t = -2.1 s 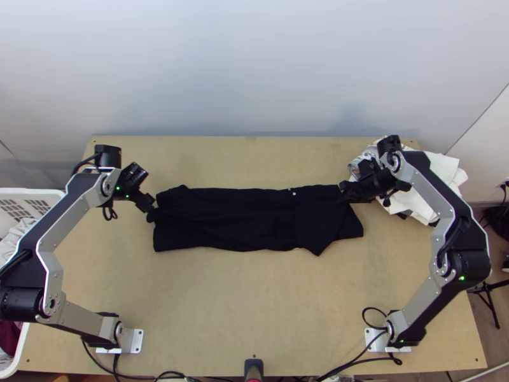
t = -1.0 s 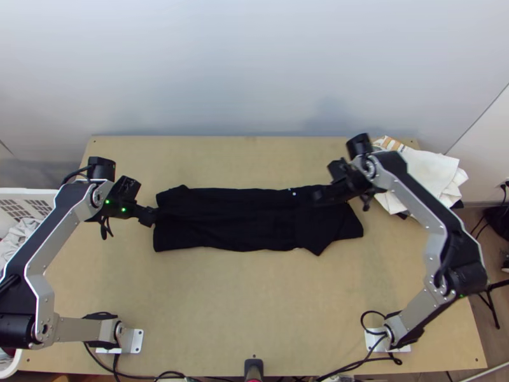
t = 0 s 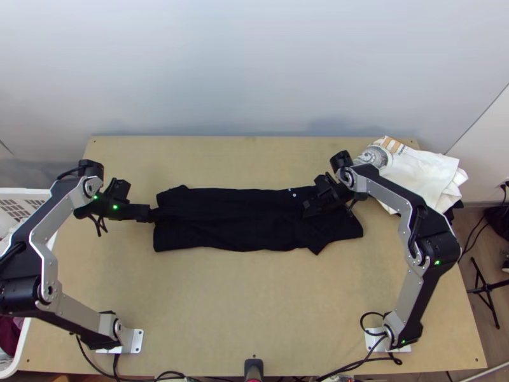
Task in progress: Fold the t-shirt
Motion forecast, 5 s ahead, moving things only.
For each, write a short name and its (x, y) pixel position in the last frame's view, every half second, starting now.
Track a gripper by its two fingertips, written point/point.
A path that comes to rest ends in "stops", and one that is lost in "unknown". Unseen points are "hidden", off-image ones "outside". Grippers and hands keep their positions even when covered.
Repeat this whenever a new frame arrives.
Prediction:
black t-shirt: (256, 218) (257, 218) (259, 218) (260, 218) (249, 218) (238, 217) (241, 218) (252, 219) (265, 220) (270, 220) (269, 220)
robot's left gripper: (139, 219)/(158, 220) (151, 222)/(167, 219) (165, 224)/(180, 220) (182, 222)/(192, 220) (185, 216)/(186, 216) (167, 211)/(167, 210) (147, 209)/(148, 209) (205, 200)/(206, 200) (279, 206)/(280, 206) (291, 210)/(305, 212) (267, 201)/(284, 205)
robot's right gripper: (302, 217)/(302, 217) (303, 217)/(303, 217) (302, 218)/(302, 218) (301, 219)/(301, 219) (300, 219)/(300, 219) (297, 218)/(297, 218) (304, 215)/(304, 215) (315, 211)/(315, 211) (340, 207)/(340, 207) (346, 211)/(346, 211) (343, 212)/(343, 212)

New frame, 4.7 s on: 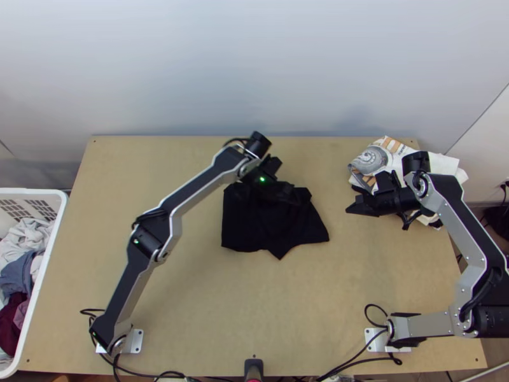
robot's left gripper: (285, 203)/(301, 206) (259, 206)/(274, 211) (249, 210)/(260, 214) (249, 204)/(263, 208) (231, 209)/(235, 209) (244, 215)/(245, 215) (245, 220)/(246, 220) (242, 219)/(243, 219) (241, 219)/(243, 220) (229, 211)/(245, 217) (206, 205)/(224, 210)
robot's right gripper: (344, 211)/(344, 211) (340, 214)/(340, 214) (336, 215)/(336, 215) (329, 215)/(329, 215) (305, 205)/(305, 205) (273, 198)/(273, 198) (262, 209)/(262, 209) (304, 233)/(304, 233) (325, 233)/(331, 231) (311, 222)/(323, 221) (276, 212)/(276, 212)

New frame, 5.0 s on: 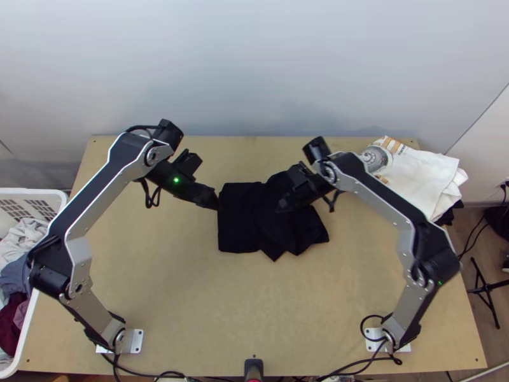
black t-shirt: (270, 216) (271, 216) (271, 216) (271, 216) (271, 216) (268, 217) (259, 219) (257, 216) (292, 187) (344, 152) (389, 137)
robot's left gripper: (206, 205)/(224, 210) (196, 212)/(214, 218) (196, 214)/(214, 220) (192, 219)/(210, 226) (189, 221)/(208, 228) (188, 222)/(207, 230) (185, 227)/(204, 235) (182, 229)/(202, 237) (181, 227)/(201, 235) (180, 228)/(199, 236) (178, 231)/(197, 239)
robot's right gripper: (276, 212)/(276, 212) (296, 212)/(296, 212) (319, 214)/(332, 214) (315, 211)/(327, 215) (305, 209)/(316, 214) (286, 207)/(299, 210) (272, 213)/(284, 216) (270, 212)/(271, 212) (292, 183)/(293, 184) (346, 136)/(347, 138) (398, 123)/(399, 125)

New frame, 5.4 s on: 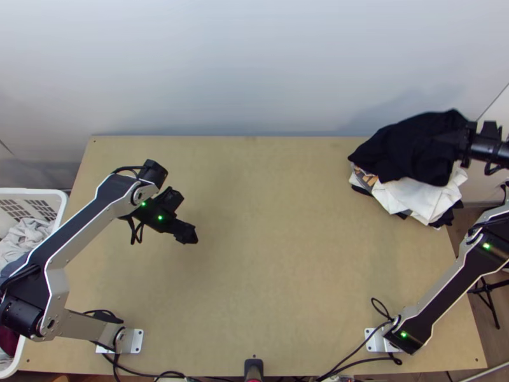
black t-shirt: (411, 148) (414, 163) (415, 163) (415, 163) (415, 163) (417, 168) stops
robot's left gripper: (179, 234)/(198, 243) (182, 237)/(201, 246) (185, 239)/(203, 248) (185, 241)/(204, 251) (179, 248)/(198, 259) (177, 252)/(196, 262) (178, 254)/(197, 265) (176, 253)/(195, 265) (157, 230)/(180, 242) (129, 222)/(158, 233) (113, 220)/(144, 228)
robot's right gripper: (426, 136)/(426, 139) (440, 155)/(440, 168) (465, 166)/(469, 182) (451, 144)/(451, 144) (404, 130)/(404, 130) (408, 158)/(408, 158) (417, 197)/(417, 197) (435, 211)/(438, 214) (432, 200)/(458, 207) (418, 193)/(455, 198) (426, 211)/(470, 217)

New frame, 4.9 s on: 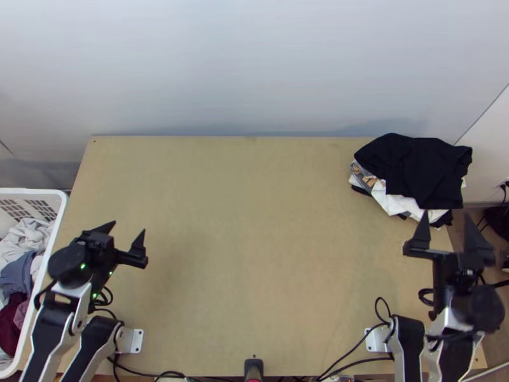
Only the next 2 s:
robot's left gripper: (116, 221)/(147, 230) (108, 224)/(140, 230) (114, 230)/(144, 235) (116, 232)/(146, 238) (117, 234)/(146, 239)
robot's right gripper: (423, 208)/(467, 212) (411, 218)/(451, 223) (383, 227)/(418, 227) stops

